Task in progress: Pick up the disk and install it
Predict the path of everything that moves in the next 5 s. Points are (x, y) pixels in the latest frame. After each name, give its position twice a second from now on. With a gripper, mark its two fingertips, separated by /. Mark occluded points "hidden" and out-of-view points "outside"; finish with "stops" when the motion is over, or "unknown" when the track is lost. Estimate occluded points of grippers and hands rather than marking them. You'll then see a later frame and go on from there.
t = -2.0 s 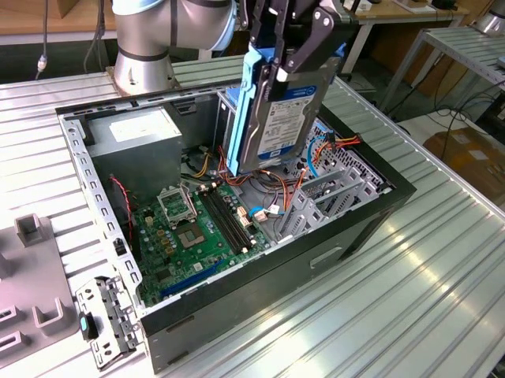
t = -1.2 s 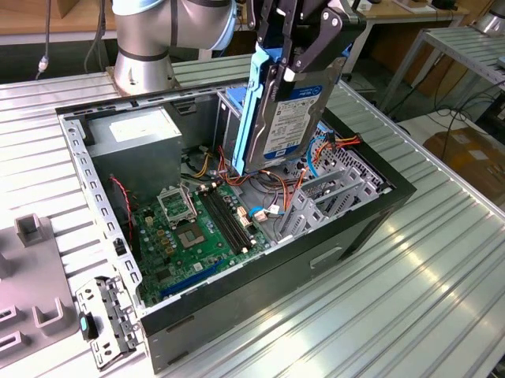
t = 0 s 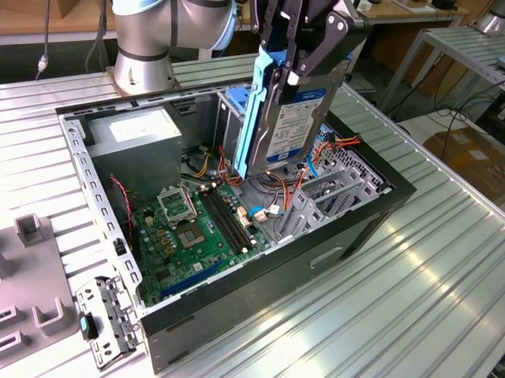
hard disk in blue caddy: (290, 112) (301, 112) (311, 114) (320, 118) (329, 122) (339, 124) (347, 125) (350, 125) (351, 125) (351, 129) (350, 133)
gripper: (267, 86)/(282, 101) (279, 88)/(294, 103) (292, 87)/(307, 101) (301, 95)/(316, 109) (311, 101)/(326, 115) (322, 104)/(338, 118) (334, 105)/(349, 119) (338, 106)/(354, 119) stops

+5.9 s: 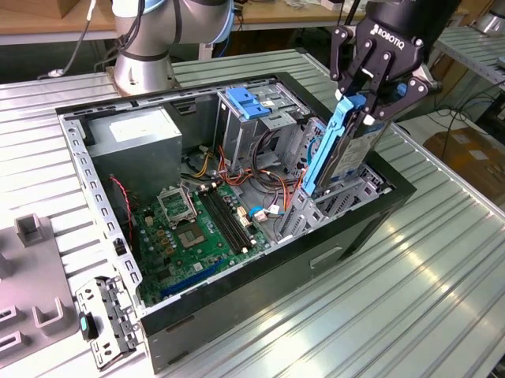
hard disk in blue caddy: (350, 139) (349, 139) (348, 139) (347, 143) (345, 147) (343, 152) (340, 157) (337, 163) (335, 168) (332, 172) (330, 176)
gripper: (339, 121)/(353, 134) (339, 123)/(353, 136) (338, 122)/(352, 135) (337, 123)/(352, 136) (335, 127)/(349, 140) (333, 133)/(346, 145) (329, 138)/(343, 151) (326, 145)/(339, 157) (323, 151)/(335, 164) (320, 156)/(332, 169) (317, 163)/(329, 175)

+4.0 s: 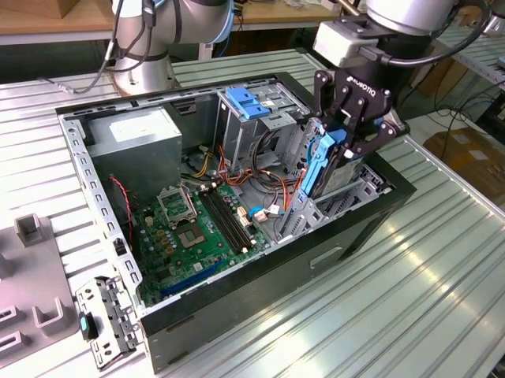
hard disk in blue caddy: (335, 168) (332, 172) (330, 176) (328, 180) (326, 184) (324, 189) (322, 195) (320, 200) stops
gripper: (323, 151)/(335, 164) (320, 156)/(332, 169) (317, 163)/(329, 175) (315, 166)/(327, 178) (315, 166)/(327, 178) (314, 164)/(329, 180) (315, 165)/(328, 179) (319, 170)/(323, 175) stops

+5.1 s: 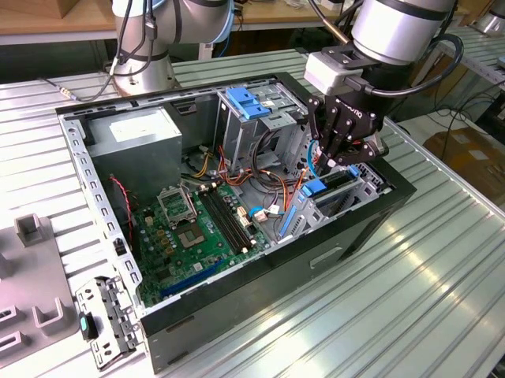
gripper: (321, 172)/(321, 172) (325, 170)/(325, 171) (327, 170)/(328, 170) (330, 165)/(330, 165) (330, 165)/(331, 165) (342, 161)/(342, 161) (349, 158)/(350, 158) (351, 156)/(352, 156) (352, 154)/(353, 155) stops

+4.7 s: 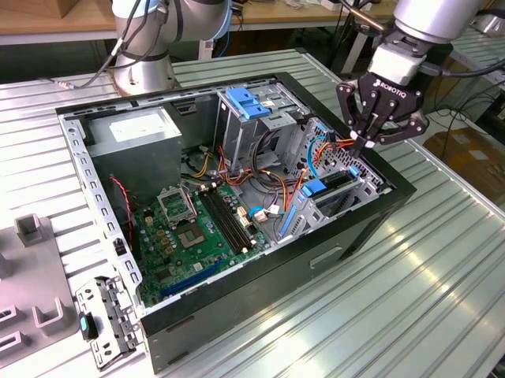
gripper: (354, 154)/(354, 154) (358, 152)/(358, 152) (361, 147)/(362, 147) (363, 140)/(364, 141) (361, 133)/(361, 134) (361, 133)/(361, 134) (361, 133)/(361, 134) (356, 131)/(367, 137) (353, 132)/(369, 138) stops

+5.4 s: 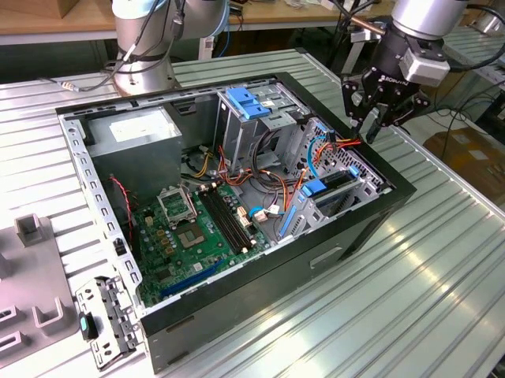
gripper: (352, 137)/(368, 140) (353, 139)/(368, 141) (358, 139)/(363, 139) (360, 137)/(364, 137) (360, 136)/(364, 137) (360, 136)/(364, 137) (359, 137)/(363, 137) (358, 137)/(362, 138) (354, 139)/(358, 139) stops

